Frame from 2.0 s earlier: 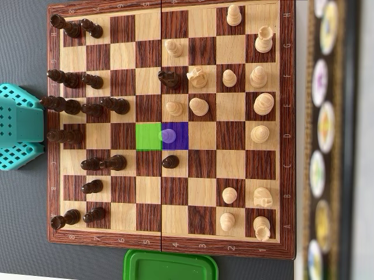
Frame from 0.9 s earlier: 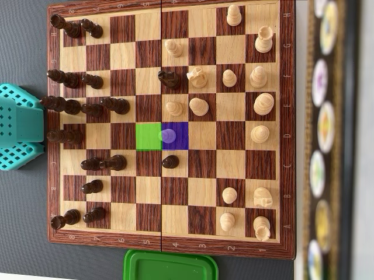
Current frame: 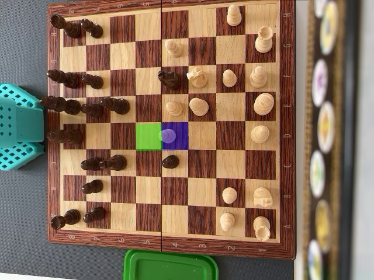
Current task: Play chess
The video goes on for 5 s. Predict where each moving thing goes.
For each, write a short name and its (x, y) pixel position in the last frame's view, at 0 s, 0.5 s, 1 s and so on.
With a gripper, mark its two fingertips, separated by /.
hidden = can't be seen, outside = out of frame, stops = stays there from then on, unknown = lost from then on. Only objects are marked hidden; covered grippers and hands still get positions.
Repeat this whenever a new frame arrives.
gripper: outside outside outside outside outside outside outside (81, 105)/(80, 127) (75, 111)/(75, 130) (118, 120)/(119, 139) (134, 125)/(134, 134)

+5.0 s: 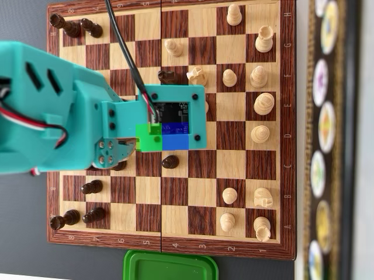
gripper: (134, 125)/(134, 134) (151, 127)/(151, 140) (152, 128)/(152, 141) (162, 129)/(162, 142) (166, 129)/(166, 142) (168, 133)/(168, 146) (168, 133)/(168, 137) (168, 132)/(168, 136) (148, 130)/(148, 134) (141, 130)/(141, 134) (147, 128)/(147, 131)

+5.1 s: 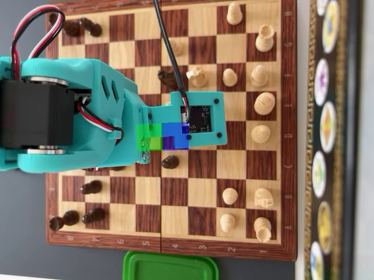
gripper: (147, 127)/(147, 131) (143, 129)/(144, 132) (143, 131)/(143, 135) (142, 133)/(142, 137) (142, 133)/(143, 141) (143, 132)/(144, 140) (142, 131)/(142, 139) (117, 138)/(117, 148) (124, 144)/(123, 154) (149, 123)/(148, 135) (112, 101)/(111, 118)

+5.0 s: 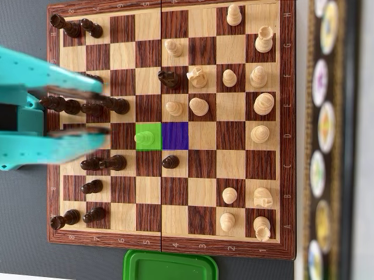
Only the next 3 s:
gripper: (112, 101)/(111, 118) outside outside outside outside outside outside

